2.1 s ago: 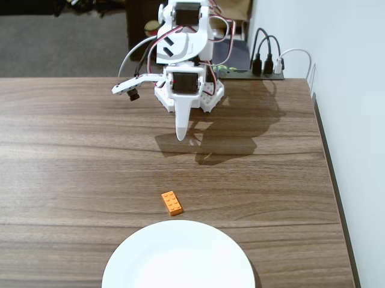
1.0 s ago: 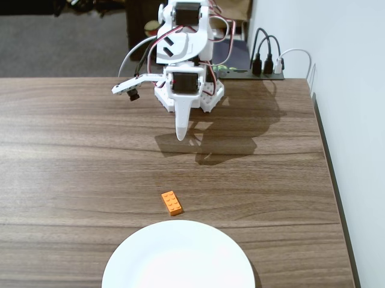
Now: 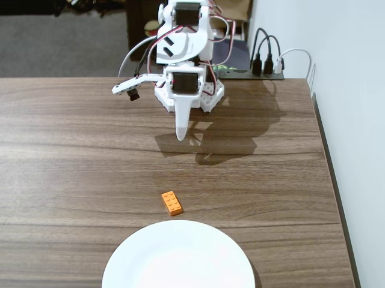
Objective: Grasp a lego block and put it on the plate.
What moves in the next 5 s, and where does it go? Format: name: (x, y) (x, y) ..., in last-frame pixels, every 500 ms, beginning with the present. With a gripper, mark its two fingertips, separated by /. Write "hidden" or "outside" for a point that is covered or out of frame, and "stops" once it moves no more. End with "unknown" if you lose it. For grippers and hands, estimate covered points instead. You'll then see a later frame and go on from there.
gripper: (181, 139)/(181, 140) (178, 141)/(178, 142) (171, 151)/(171, 152) (139, 166)/(139, 166) (131, 187)/(131, 187) (155, 184)/(167, 185) (159, 188)/(180, 187) (161, 204)/(182, 203) (164, 208)/(183, 206) (162, 210)/(169, 209) (181, 208)/(189, 208)

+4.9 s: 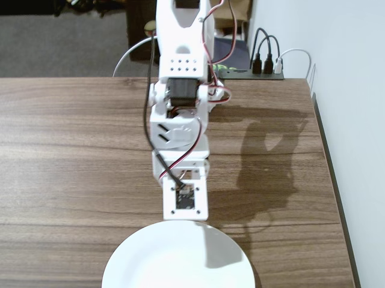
orange lego block: hidden (189, 214) (180, 241) (181, 248) (182, 259) stops
gripper: (175, 208)/(183, 208) (186, 218)/(194, 219) (176, 244)/(185, 245) (178, 253)/(186, 254) (178, 253)/(195, 258) (182, 237)/(199, 242) (193, 196)/(196, 197) (188, 170)/(188, 170) (183, 157)/(183, 157) (182, 146)/(182, 146) (180, 141)/(180, 141)

